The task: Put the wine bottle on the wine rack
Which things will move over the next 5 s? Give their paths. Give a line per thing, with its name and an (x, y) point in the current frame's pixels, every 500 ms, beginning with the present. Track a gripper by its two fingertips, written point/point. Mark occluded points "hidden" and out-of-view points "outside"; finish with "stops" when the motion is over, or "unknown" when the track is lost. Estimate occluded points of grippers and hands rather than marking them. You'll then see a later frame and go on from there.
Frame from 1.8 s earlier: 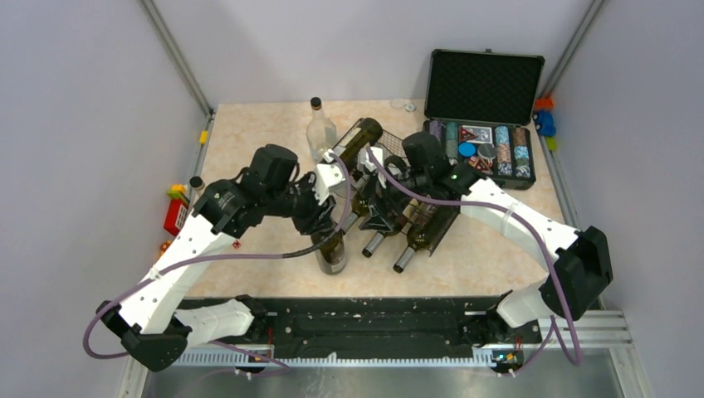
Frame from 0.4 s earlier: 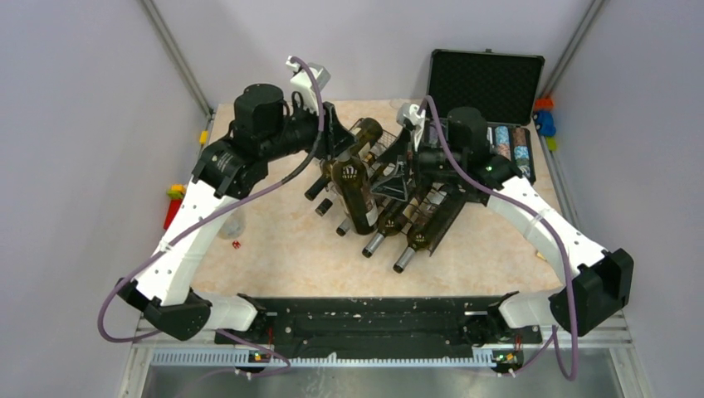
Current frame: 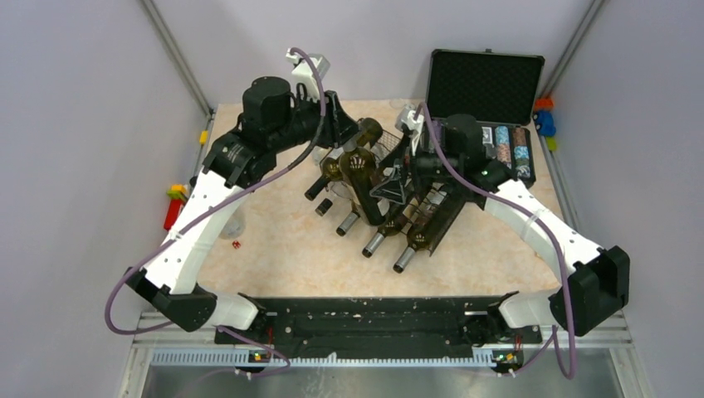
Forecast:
dark green wine bottle with brown label: (360, 180) (366, 168) (366, 157) (367, 169) (368, 181) (368, 195) (372, 199) (375, 203) (376, 204) (375, 203) (370, 202)
robot's left gripper: (352, 124)/(361, 126) (351, 116)/(360, 116) (347, 108)/(355, 106) (344, 114)/(352, 111) (318, 121)/(343, 131) (320, 145)/(336, 181) (338, 176)/(332, 214) (340, 184)/(326, 214) (340, 183)/(327, 208) (333, 191)/(328, 202) (331, 193)/(326, 204)
robot's right gripper: (370, 191)/(379, 165) (369, 200)/(379, 176) (368, 200)/(379, 175) (373, 203)/(381, 182) (385, 219)/(391, 197) (388, 233)/(390, 211) (389, 250)/(389, 229) stops

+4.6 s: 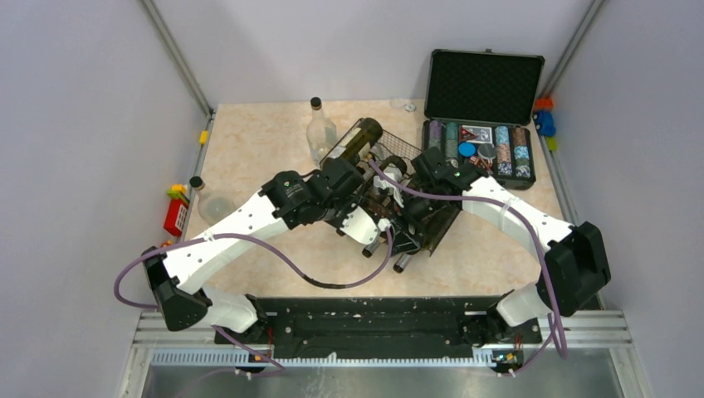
dark green wine bottle with brown label: (375, 203) (368, 202) (361, 200) (354, 199) (361, 189) (368, 179) (375, 169) stops
robot's left gripper: (333, 191)/(327, 202) (327, 193)/(322, 204) (310, 196)/(307, 208) (287, 193)/(287, 206) (318, 189)/(324, 198) (342, 191)/(350, 197) (347, 201)/(355, 205) (350, 204)/(358, 209) (347, 196)/(364, 206) (340, 181)/(362, 197) (318, 153)/(347, 173)
robot's right gripper: (389, 253)/(388, 233) (387, 254)/(385, 228) (388, 245)/(388, 219) (401, 218)/(409, 189) (422, 206)/(438, 178) (431, 204)/(451, 178) (431, 207)/(450, 181) (430, 208)/(449, 181) (430, 208)/(449, 182) (430, 208)/(449, 182) (431, 215)/(449, 190)

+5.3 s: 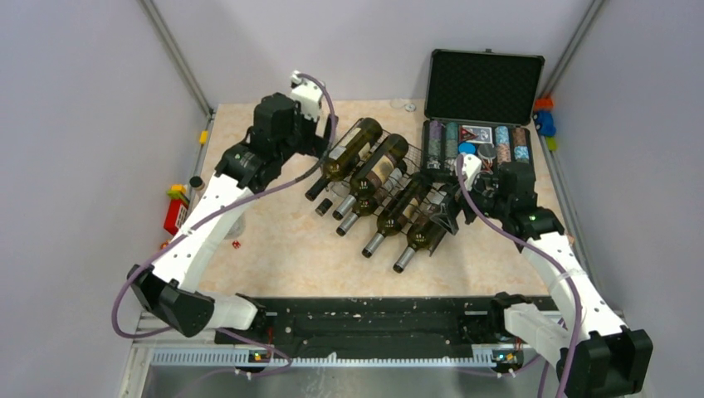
clear glass bottle with black cap: (320, 134) (320, 134) (320, 134) (320, 134) (286, 163) (276, 182) (276, 184) (276, 185) stops
robot's left gripper: (296, 124)/(330, 137) (303, 98)/(334, 105) (307, 108)/(330, 112) (316, 108)/(326, 110) (284, 134)/(294, 136) (269, 158)/(280, 160) (245, 148)/(277, 158) (260, 136)/(280, 167) (271, 146)/(265, 178) (275, 146)/(260, 172) (274, 153)/(260, 175)

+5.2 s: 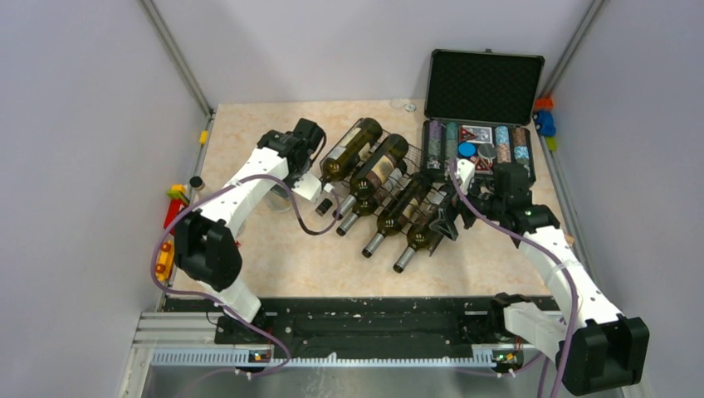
clear glass bottle with black cap: (275, 190) (274, 192) (274, 193) (273, 195) (272, 196) (271, 197) (271, 199) (270, 200) stops
robot's left gripper: (271, 155)/(257, 176) (268, 154)/(254, 174) (267, 158)/(253, 176) (269, 151)/(254, 170) (263, 156)/(252, 169) (256, 163)/(249, 171) (250, 172)/(242, 180) (251, 175)/(236, 188) stops

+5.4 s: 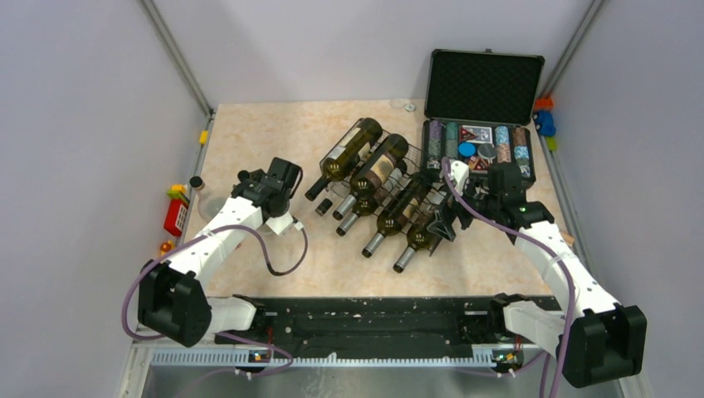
clear glass bottle with black cap: (267, 206) (267, 206) (267, 206) (273, 213) (281, 223) (279, 234) (273, 246) (268, 257) (270, 257) (275, 257) (289, 259)
robot's left gripper: (248, 177)/(236, 188) (246, 178)/(236, 187) (248, 181)/(239, 192) (237, 189)/(228, 200) (236, 208)/(230, 222) (249, 206)/(250, 221) (296, 187)/(296, 188) (283, 188)/(298, 210) (266, 212)/(287, 239) (246, 253)/(268, 278) (248, 279)/(263, 297)
robot's right gripper: (428, 227)/(443, 202) (428, 227)/(443, 202) (428, 227)/(443, 202) (428, 227)/(443, 202) (429, 226)/(445, 201) (430, 225)/(446, 200) (434, 220)/(452, 195) (429, 212)/(444, 187) (429, 217)/(444, 191) stops

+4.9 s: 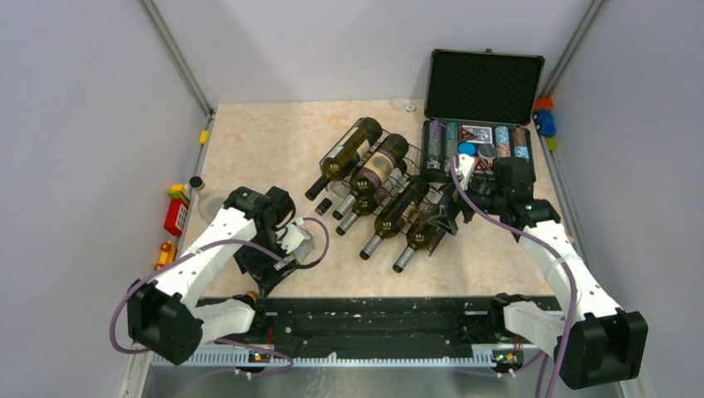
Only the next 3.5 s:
clear glass bottle with black cap: (286, 256) (299, 267) (287, 258) (275, 248) (268, 241) stops
robot's left gripper: (246, 275)/(264, 297) (259, 289)/(264, 295) (247, 262)/(253, 272) (233, 242)/(237, 254) (234, 228)/(235, 240) (242, 214)/(239, 226) (253, 201)/(243, 230) (253, 203)/(241, 232)

